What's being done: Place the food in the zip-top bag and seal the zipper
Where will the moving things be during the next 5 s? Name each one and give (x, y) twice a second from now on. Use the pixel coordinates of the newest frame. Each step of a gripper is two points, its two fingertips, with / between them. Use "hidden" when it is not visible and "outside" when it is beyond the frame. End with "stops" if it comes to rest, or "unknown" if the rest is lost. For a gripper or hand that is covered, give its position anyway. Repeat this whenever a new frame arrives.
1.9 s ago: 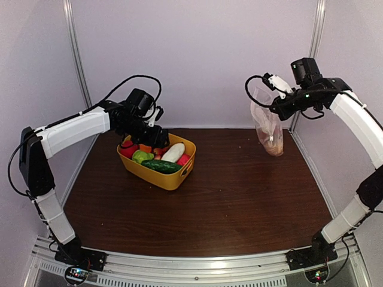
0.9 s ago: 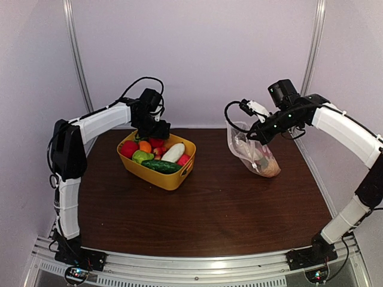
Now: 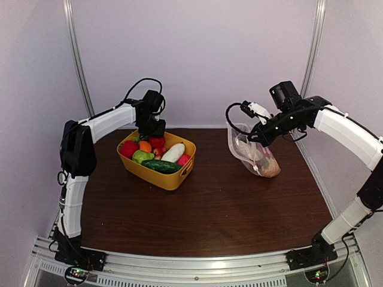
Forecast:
clear zip-top bag: (251, 151) (251, 151) (251, 151) (251, 151) (250, 149) (248, 148) (247, 148) (238, 151) (241, 151) (252, 144) (255, 141)
red pomegranate: (157, 140) (157, 140) (157, 138) (158, 130) (200, 123) (232, 132) (238, 136) (235, 133) (244, 173) (251, 165) (254, 162)
tan bread roll: (271, 169) (270, 169) (270, 169) (270, 169) (268, 170) (262, 171) (258, 172) (247, 179) (251, 181) (256, 176) (261, 172)
oblong white vegetable: (248, 150) (248, 150) (248, 150) (247, 150) (246, 148) (246, 150) (249, 153) (237, 152) (236, 153) (246, 145) (250, 143)
robot's left gripper: (152, 134)/(163, 135) (147, 124)/(164, 125) (149, 140)/(163, 142) (150, 136)/(162, 138) (192, 114)/(203, 115) (227, 136)/(236, 136) (229, 140)/(239, 137) (227, 128)/(242, 124) (217, 120)/(236, 118) (159, 138)/(181, 144) (155, 139)/(173, 145)
robot's right gripper: (249, 139)/(249, 139) (250, 138)/(250, 138) (250, 138)/(250, 138) (250, 139)/(250, 139) (249, 136)/(249, 136) (246, 129)/(246, 129) (245, 130)/(245, 130) (239, 133)/(239, 133) (245, 129)/(245, 129) (265, 118)/(265, 118) (261, 120)/(261, 120)

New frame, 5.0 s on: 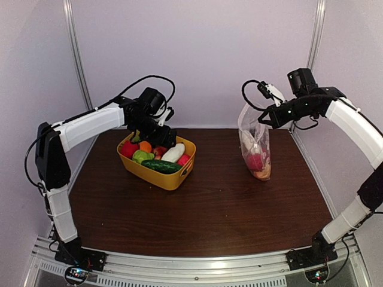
clear zip-top bag: (254, 141) (251, 143) (248, 145) (248, 145) (248, 145) (247, 146) (246, 146) (240, 149) (240, 146) (242, 143) (245, 139)
red pomegranate: (254, 162) (253, 164) (252, 166) (252, 166) (252, 166) (250, 166) (248, 167) (242, 169) (240, 169) (240, 168) (242, 165)
white radish with green leaves: (173, 154) (173, 154) (172, 154) (169, 140) (176, 127) (218, 117) (221, 109) (228, 107) (234, 121) (241, 140) (248, 147)
dark green cucumber: (162, 166) (162, 166) (162, 166) (162, 167) (167, 164) (170, 163) (170, 163) hidden hidden hidden (170, 163)
tan bread roll: (262, 172) (262, 172) (262, 172) (262, 172) (262, 172) (260, 173) (257, 174) (250, 177) (248, 181) (247, 179) (247, 176)
oblong white vegetable: (250, 143) (246, 146) (243, 148) (243, 148) (242, 148) (242, 148) (239, 149) (235, 151) (234, 150) (234, 147) (236, 142)
robot's left gripper: (157, 139)/(175, 145) (167, 140)/(182, 147) (172, 147)/(182, 152) (173, 135)/(182, 138) (177, 107)/(187, 109) (213, 95)/(221, 97) (205, 88)/(213, 87) (211, 91)/(219, 86) (219, 107)/(228, 101) (224, 105)/(244, 103) (183, 83)/(208, 81)
robot's right gripper: (260, 121)/(260, 121) (254, 128)/(254, 128) (253, 129)/(253, 129) (252, 130)/(252, 130) (252, 130)/(252, 130) (249, 128)/(249, 128) (248, 127)/(248, 127) (246, 126)/(246, 126) (249, 117)/(249, 117) (250, 116)/(250, 116) (256, 112)/(256, 112)

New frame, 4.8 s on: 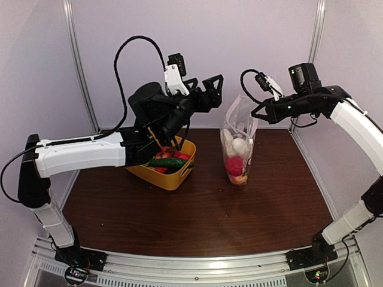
clear zip-top bag: (239, 139) (260, 138) (263, 142) (258, 147) (258, 148) (257, 147) (257, 147) (245, 151) (241, 151) (239, 148) (236, 148)
red pomegranate: (235, 166) (259, 163) (266, 164) (264, 167) (264, 167) (263, 167) (262, 167) (249, 170) (244, 170) (243, 171) (236, 174)
white radish with green leaves: (240, 147) (265, 148) (271, 150) (264, 152) (263, 152) (262, 152) (262, 152) (246, 154) (241, 154) (242, 155) (239, 158)
round red apple: hidden (129, 149) (129, 149) (129, 149) (132, 147) (157, 133) (181, 119) (215, 114) (233, 119) (231, 132) (235, 138)
tan bread roll: (238, 177) (264, 172) (275, 171) (275, 172) (275, 172) (274, 172) (274, 172) (259, 175) (254, 176) (253, 177) (245, 183)
oblong white vegetable: (228, 143) (253, 141) (257, 145) (251, 150) (250, 150) (250, 150) (250, 150) (237, 152) (232, 153) (231, 156) (228, 154)
robot's left gripper: (197, 80)/(221, 78) (136, 126)/(159, 125) (117, 142)/(139, 142) (120, 141)/(140, 141) (123, 146)/(137, 147) (124, 131)/(137, 132) (167, 112)/(177, 110) (212, 106)/(219, 103) (229, 114)/(238, 112) (224, 130)/(234, 128) (226, 127)/(244, 124)
robot's right gripper: (253, 114)/(253, 114) (274, 106)/(274, 106) (264, 123)/(264, 123) (260, 130)/(260, 130) (259, 130)/(259, 130) (259, 130)/(259, 130) (258, 129)/(258, 129) (246, 124)/(246, 124) (246, 124)/(246, 124) (243, 124)/(243, 124) (243, 115)/(243, 115)

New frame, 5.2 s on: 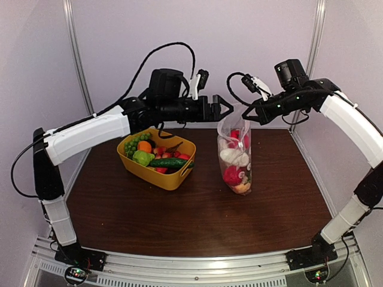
clear zip-top bag: (235, 149) (232, 151) (236, 134) (252, 128) (256, 137) (246, 142) (244, 143) (244, 145) (243, 145) stops
red pomegranate: (233, 175) (231, 176) (231, 161) (258, 154) (263, 162) (251, 167) stops
white radish with green leaves: (238, 159) (235, 160) (242, 147) (263, 138) (264, 145) (252, 151) stops
round red apple: (238, 140) (234, 143) (237, 132) (252, 129) (253, 136) (240, 141) (239, 142) (237, 143) (237, 143) (237, 143) (241, 142)
green pear: (142, 158) (142, 158) (142, 158) (142, 158) (142, 158) (142, 158) (143, 157) (147, 145) (186, 117) (232, 121) (235, 136)
tan bread roll: (241, 186) (240, 186) (235, 174) (263, 162) (270, 168) (258, 171) (258, 171) stops
oblong white vegetable: (226, 152) (223, 154) (224, 140) (244, 138) (246, 147) (235, 153) (235, 154) stops
robot's left gripper: (212, 111)/(232, 110) (208, 138)/(223, 138) (224, 106)/(224, 106) (229, 114)/(232, 114) (203, 131)/(218, 132) (132, 142)/(150, 143) (132, 156)/(149, 160) (135, 143)/(148, 146) (176, 116)/(186, 117) (221, 123)/(228, 121) (222, 130)/(234, 126)
robot's right gripper: (244, 117)/(244, 117) (243, 124)/(243, 124) (258, 105)/(258, 105) (272, 96)/(272, 96) (269, 107)/(269, 107) (258, 115)/(258, 115) (256, 116)/(256, 116) (256, 119)/(256, 119) (255, 119)/(255, 119) (252, 117)/(252, 117) (250, 116)/(250, 116)

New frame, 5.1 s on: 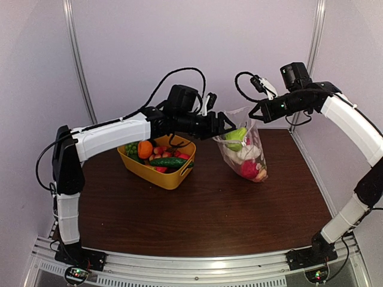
clear zip-top bag: (241, 144) (240, 145) (240, 146) (240, 148) (240, 148) (240, 148) (240, 148) (240, 148) (242, 146) (250, 142) (259, 141)
red pomegranate: (250, 169) (251, 172) (251, 173) (251, 174) (251, 175) (251, 175) (251, 175) (250, 174) (250, 173) (256, 169) (267, 165)
white radish with green leaves: (250, 153) (251, 154) (251, 155) (251, 156) (251, 157) (251, 157) (251, 157) (251, 156) (252, 155) (259, 152) (269, 149)
round red apple: (241, 142) (237, 148) (236, 149) (235, 151) (235, 151) (235, 151) (235, 151) (236, 151) (238, 148) (247, 144) (257, 141)
green pear: (236, 139) (238, 161) (238, 163) (238, 165) (238, 166) (238, 166) (238, 166) (238, 165) (239, 162) (246, 156) (257, 155)
orange: (145, 149) (145, 149) (145, 149) (145, 150) (145, 150) (146, 144) (160, 121) (191, 154) (217, 176) (229, 178) (229, 178)
tan bread roll: (259, 174) (259, 176) (259, 177) (259, 177) (259, 178) (259, 178) (259, 178) (259, 177) (259, 177) (265, 174) (276, 170)
oblong white vegetable: (233, 155) (229, 157) (229, 158) (228, 159) (228, 160) (228, 160) (228, 160) (228, 159) (230, 156) (238, 151) (249, 149)
robot's left gripper: (221, 132)/(235, 128) (218, 116)/(232, 116) (162, 118)/(181, 122) (137, 143)/(154, 145) (137, 144)/(152, 145) (141, 146)/(149, 147) (156, 119)/(163, 120) (209, 108)/(214, 108) (192, 144)/(207, 148) (206, 163)/(224, 170) (217, 172)/(233, 175)
robot's right gripper: (250, 116)/(250, 116) (251, 115)/(251, 115) (253, 117)/(253, 117) (254, 119)/(254, 119) (253, 121)/(253, 121) (253, 121)/(253, 121) (253, 121)/(253, 121) (252, 120)/(252, 120) (255, 119)/(255, 119) (271, 112)/(271, 112) (272, 112)/(272, 112)

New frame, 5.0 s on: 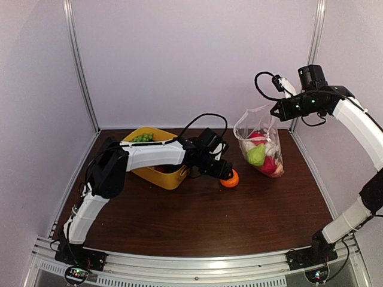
clear zip-top bag: (259, 141) (260, 142) (259, 142) (259, 142) (259, 142) (259, 143) (258, 145) (253, 148) (248, 156) (243, 168) (239, 170)
red pomegranate: (267, 165) (269, 166) (269, 166) (269, 166) (269, 166) (268, 167) (267, 168) (263, 172) (259, 178) (255, 182) hidden
white radish with green leaves: (269, 149) (268, 150) (268, 150) (267, 150) (267, 150) (267, 151) (265, 153) (261, 156) (255, 162) (248, 171) (246, 176)
round red apple: (257, 141) (254, 144) (254, 144) (254, 144) (254, 144) (254, 144) (253, 143) (249, 147) (237, 158) (220, 173) (214, 179)
green pear: (257, 155) (258, 159) (257, 159) (257, 159) (257, 159) (256, 160) (255, 162) (251, 166) (249, 177) (246, 191) (242, 195)
orange: (229, 178) (230, 180) (230, 180) (230, 181) (227, 178) (227, 145) (246, 135) (247, 145) (244, 161) (240, 173) (236, 175)
tan bread roll: (276, 170) (276, 170) (276, 170) (276, 170) (276, 170) (276, 170) (275, 170) (271, 173) (268, 174) hidden hidden
oblong white vegetable: (249, 149) (248, 153) (248, 153) (248, 153) (248, 153) (247, 154) (246, 155) (241, 160) (235, 171) (227, 186) (223, 190)
robot's left gripper: (217, 173)/(232, 176) (221, 174)/(227, 175) (218, 159)/(237, 162) (222, 177)/(240, 180) (220, 180)/(233, 183) (218, 134)/(231, 135) (241, 137)/(253, 138) (236, 135)/(255, 137) (205, 121)/(222, 135) (214, 149)/(223, 171) (228, 153)/(230, 159)
robot's right gripper: (272, 112)/(272, 112) (271, 114)/(271, 114) (270, 114)/(270, 114) (271, 115)/(271, 115) (271, 115)/(271, 115) (269, 115)/(269, 115) (265, 117)/(265, 117) (261, 120)/(261, 120) (256, 132)/(256, 132) (250, 135)/(250, 135) (248, 139)/(248, 139)

